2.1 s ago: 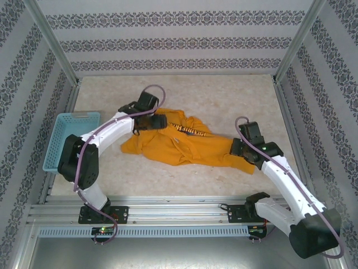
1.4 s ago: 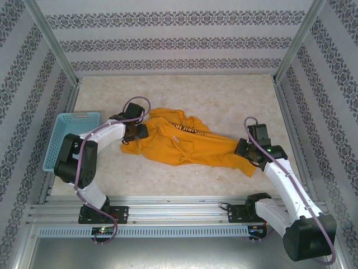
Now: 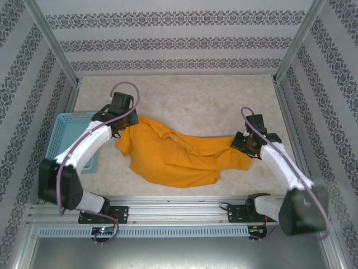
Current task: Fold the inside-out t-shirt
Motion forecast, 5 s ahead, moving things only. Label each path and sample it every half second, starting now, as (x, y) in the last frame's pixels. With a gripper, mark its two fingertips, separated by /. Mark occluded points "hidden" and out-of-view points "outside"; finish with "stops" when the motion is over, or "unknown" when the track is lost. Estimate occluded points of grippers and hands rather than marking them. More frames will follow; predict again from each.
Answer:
orange t-shirt: (177, 155) (177, 156) (177, 156) (179, 152) (180, 148) (180, 148) (179, 148) (178, 137) (177, 122) (180, 133) (167, 120)
robot's left gripper: (130, 116)/(130, 116) (129, 121)/(129, 121) (129, 121)/(129, 121) (125, 119)/(125, 119) (123, 120)/(123, 120) (124, 122)/(124, 122) (124, 122)/(124, 122) (112, 110)/(112, 110) (64, 93)/(64, 93) (94, 64)/(94, 64) (113, 49)/(113, 49)
robot's right gripper: (237, 143)/(237, 144) (226, 140)/(236, 143) (206, 151)/(218, 151) (213, 139)/(214, 139) (222, 122)/(223, 122) (222, 130)/(232, 131) (228, 142)/(229, 142) (250, 120)/(251, 120) (286, 104)/(286, 105) (274, 100)/(275, 100) (240, 126)/(241, 126)

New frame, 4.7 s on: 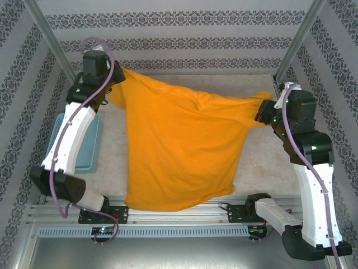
orange t-shirt: (181, 140) (158, 108) (140, 109) (139, 115) (162, 129) (181, 141) (181, 141) (181, 139) (182, 133) (183, 126) (183, 125)
robot's left gripper: (115, 68)/(115, 68) (102, 37)/(102, 37) outside (155, 30)/(155, 30) (215, 99)/(221, 102) (176, 65)/(197, 69) (122, 106)/(139, 102) (124, 112)/(137, 109) (130, 101)/(130, 101) (121, 104)/(133, 100) (132, 146)/(144, 144)
robot's right gripper: (264, 104)/(265, 104) (227, 128)/(227, 128) (174, 144)/(174, 144) (200, 152)/(201, 152) (220, 164)/(221, 164) (224, 146)/(236, 151) (220, 118)/(231, 123) (214, 120)/(221, 122) (231, 105)/(231, 105) (230, 110)/(238, 114) (214, 151)/(224, 153)

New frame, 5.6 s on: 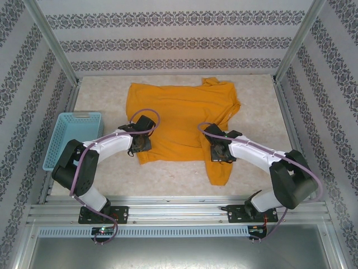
orange t-shirt: (183, 125) (183, 125) (186, 125) (189, 119) (189, 118) (189, 118) (187, 121) (186, 123) stops
robot's left gripper: (138, 147)/(144, 146) (141, 147)/(141, 147) (128, 141)/(129, 141) (131, 103)/(131, 103) (131, 116)/(142, 114) (137, 124)/(142, 123) (131, 127)/(131, 127) (128, 150)/(128, 150) (124, 147)/(124, 147) (122, 146)/(122, 146) (114, 147)/(114, 147)
robot's right gripper: (222, 156)/(223, 156) (230, 152)/(231, 152) (241, 152)/(241, 152) (242, 145)/(242, 146) (241, 140)/(241, 140) (242, 141)/(242, 141) (245, 144)/(247, 145) (231, 146)/(243, 149) (236, 138)/(245, 139) (226, 138)/(234, 137) (251, 131)/(251, 131)

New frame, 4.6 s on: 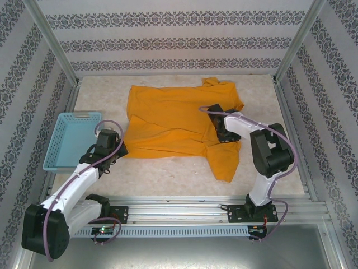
orange t-shirt: (184, 124) (184, 124) (183, 124) (184, 123) (183, 122) (183, 122) (183, 119) (183, 115) (183, 115) (182, 114) (185, 112)
robot's left gripper: (121, 146)/(121, 146) (116, 149)/(116, 149) (118, 151)/(118, 151) (116, 152)/(116, 152) (122, 151)/(122, 151) (123, 146)/(123, 146) (119, 142)/(119, 142) (117, 127)/(117, 127) (120, 121)/(120, 121) (121, 121)/(121, 121) (119, 117)/(119, 117)
robot's right gripper: (232, 139)/(235, 139) (245, 132)/(248, 133) (221, 136)/(231, 137) (246, 129)/(247, 129) (234, 126)/(245, 130) (226, 149)/(233, 151) (249, 131)/(249, 131) (241, 119)/(241, 119) (240, 124)/(248, 128) (231, 143)/(236, 146) (244, 131)/(244, 131)

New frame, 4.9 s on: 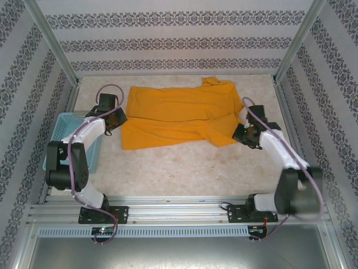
orange t-shirt: (182, 114) (195, 105) (194, 121) (183, 140) (188, 89) (192, 54) (191, 102) (189, 120) (187, 131) (186, 128) (186, 126)
robot's left gripper: (120, 119)/(120, 119) (98, 94)/(98, 94) (73, 87)/(73, 87) (106, 77)/(106, 77) (100, 31)/(100, 31) (109, 44)/(109, 44) (132, 117)/(132, 117) (124, 146)/(124, 146) (118, 153)/(118, 153) (122, 142)/(122, 142) (120, 134)/(120, 134)
robot's right gripper: (238, 138)/(238, 138) (277, 103)/(277, 103) (334, 100)/(335, 100) (285, 66)/(285, 66) (289, 15)/(289, 15) (274, 39)/(274, 39) (241, 129)/(241, 129) (250, 158)/(251, 158) (259, 164)/(259, 164) (253, 133)/(254, 133) (243, 117)/(243, 117)

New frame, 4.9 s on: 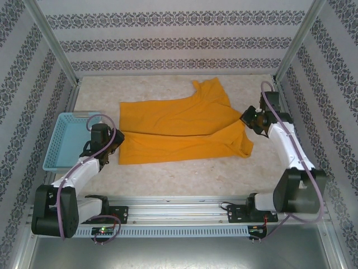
orange t-shirt: (186, 126) (186, 126) (186, 126) (184, 127) (182, 128) (181, 128) (179, 129) (177, 131) (177, 132) (180, 141) (182, 146)
robot's left gripper: (121, 134)/(121, 134) (114, 127)/(120, 121) (136, 139)/(144, 135) (131, 149)/(141, 143) (137, 140)/(148, 135) (145, 151)/(157, 147) (143, 152)/(156, 149) (142, 154)/(154, 150) (145, 148)/(159, 144) (151, 167)/(165, 166) (129, 121)/(146, 116)
robot's right gripper: (244, 119)/(245, 119) (236, 109)/(247, 116) (222, 133)/(234, 139) (234, 144)/(246, 152) (228, 134)/(242, 142) (210, 138)/(222, 143) (209, 123)/(210, 123) (213, 124)/(220, 127) (211, 141)/(219, 144) (220, 156)/(230, 161) (218, 124)/(230, 129)

